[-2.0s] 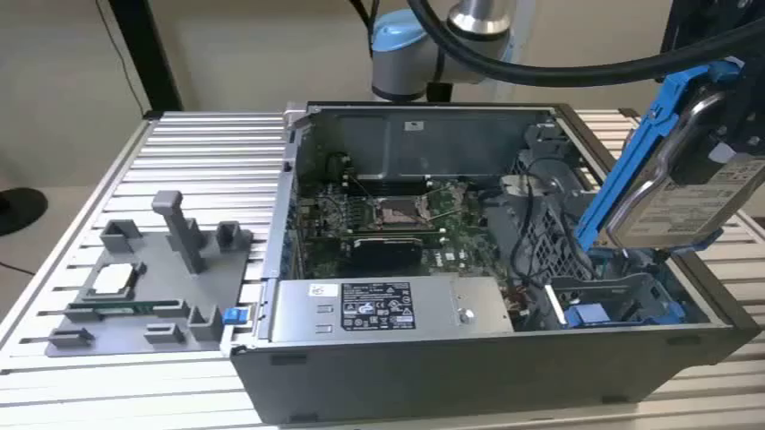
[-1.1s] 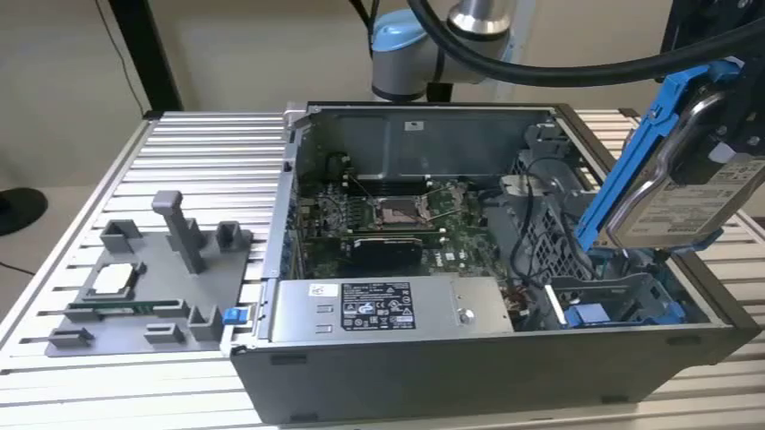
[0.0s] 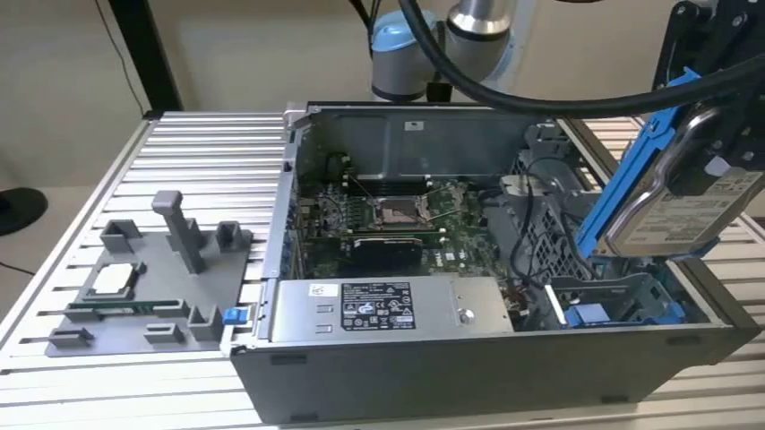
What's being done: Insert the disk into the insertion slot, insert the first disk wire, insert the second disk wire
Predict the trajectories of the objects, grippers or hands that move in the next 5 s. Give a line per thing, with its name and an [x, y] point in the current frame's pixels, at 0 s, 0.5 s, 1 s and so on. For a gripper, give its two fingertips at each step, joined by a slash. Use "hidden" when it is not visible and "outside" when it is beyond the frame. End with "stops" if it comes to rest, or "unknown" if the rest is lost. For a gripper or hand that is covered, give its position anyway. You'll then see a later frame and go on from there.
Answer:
hard disk in blue caddy: [677, 172] [672, 185] [668, 196] [662, 206] [657, 214] [654, 219] [653, 221] [651, 224] [647, 228] [642, 234] [639, 239]
gripper: [667, 179]/[667, 179] [663, 189]/[663, 189] [661, 198]/[661, 198] [656, 207]/[656, 207] [650, 215]/[650, 215] [646, 220]/[646, 220] [646, 220]/[646, 220] [645, 221]/[645, 221] [640, 226]/[640, 226] [633, 232]/[633, 232] [627, 235]/[627, 235]

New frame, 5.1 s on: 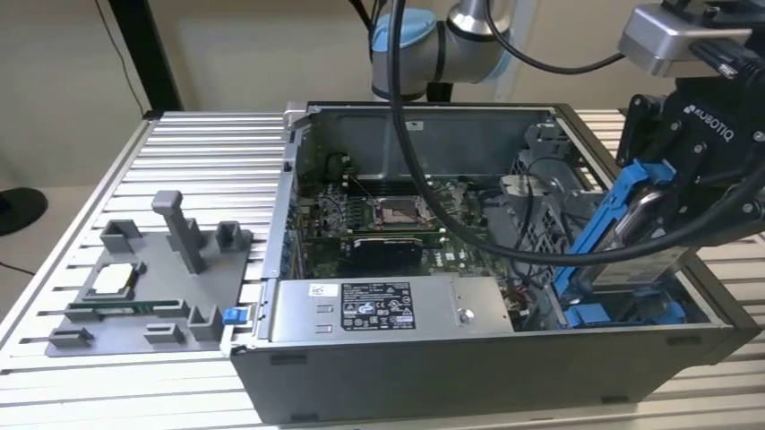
hard disk in blue caddy: [638, 240] [637, 243] [638, 248] [639, 252] [634, 263] [629, 273] [622, 286] [614, 295] [612, 299] [600, 319] [595, 327]
gripper: [627, 235]/[627, 235] [627, 237]/[627, 237] [629, 242]/[629, 242] [631, 246]/[631, 246] [629, 248]/[629, 248] [624, 255]/[624, 255] [610, 211]/[657, 290] [613, 206]/[662, 285] [616, 202]/[665, 281] [621, 193]/[672, 273] [620, 188]/[671, 266]

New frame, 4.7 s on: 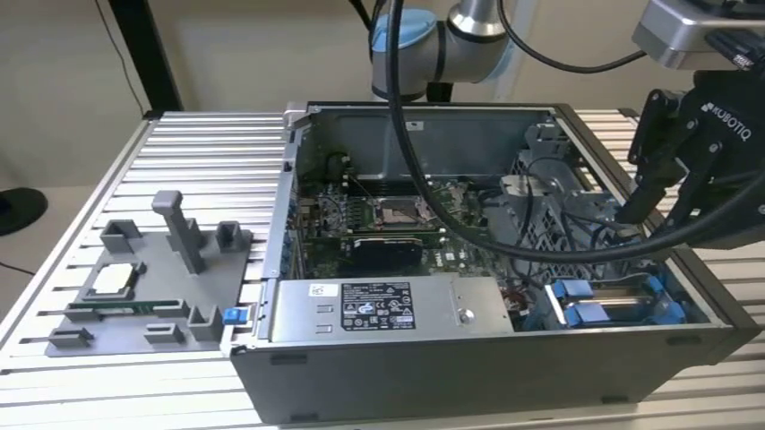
gripper: [622, 191]/[674, 270] [619, 187]/[671, 264] [619, 188]/[674, 264] [615, 190]/[672, 264] [611, 192]/[668, 265] [608, 193]/[668, 266] stops

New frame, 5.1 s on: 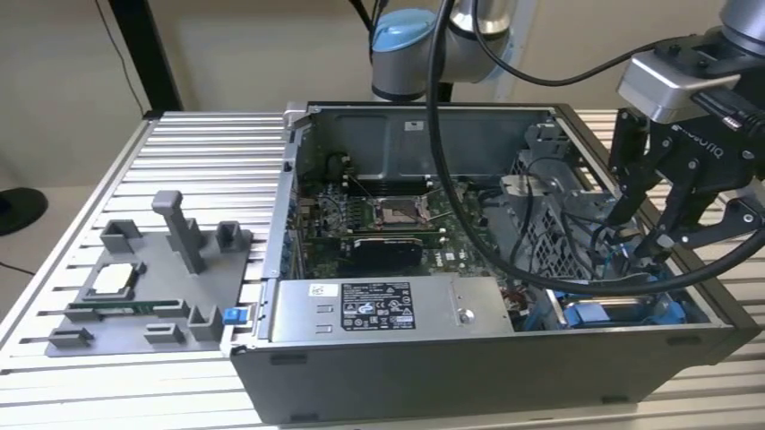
gripper: [605, 195]/[670, 265] [604, 195]/[668, 265] [603, 193]/[665, 263] [603, 192]/[665, 262] [624, 233]/[624, 233] [624, 233]/[624, 233] [625, 233]/[625, 233] [623, 238]/[623, 238] [625, 244]/[625, 244] [627, 249]/[627, 249] [627, 252]/[627, 252]

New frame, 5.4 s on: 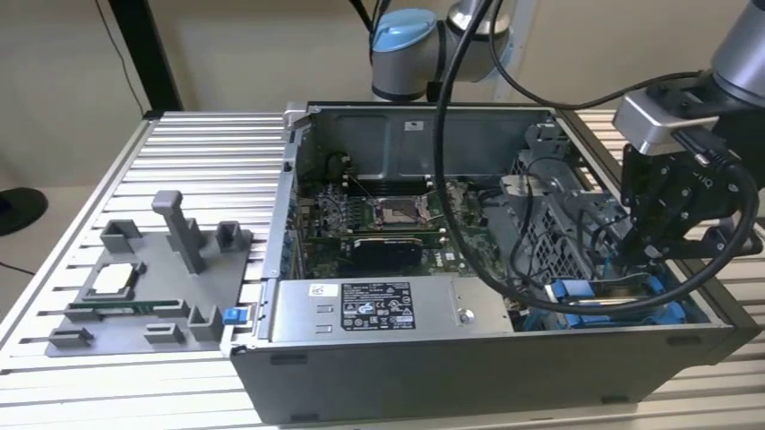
gripper: [630, 256]/[630, 256] [635, 261]/[635, 261] [632, 264]/[632, 264] [634, 266]/[634, 266] [633, 269]/[633, 269] stops

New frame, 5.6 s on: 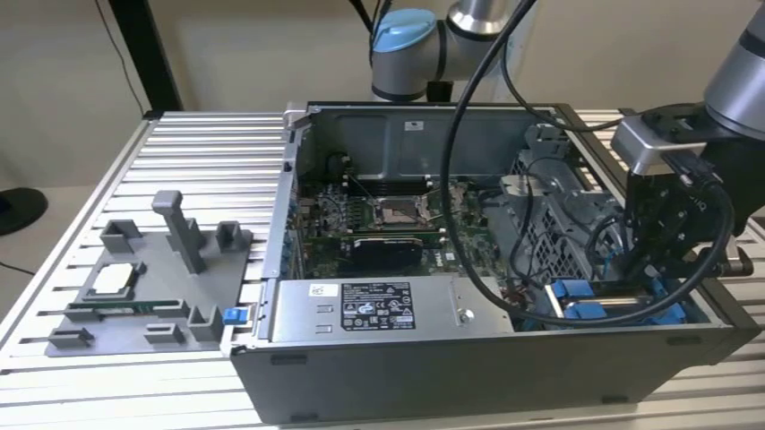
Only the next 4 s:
gripper: [632, 276]/[632, 276] [629, 280]/[629, 280] [627, 283]/[627, 283] [627, 283]/[627, 283] [634, 274]/[634, 274] [643, 262]/[643, 262] [650, 254]/[650, 254] [634, 211]/[688, 281] [634, 210]/[689, 278]

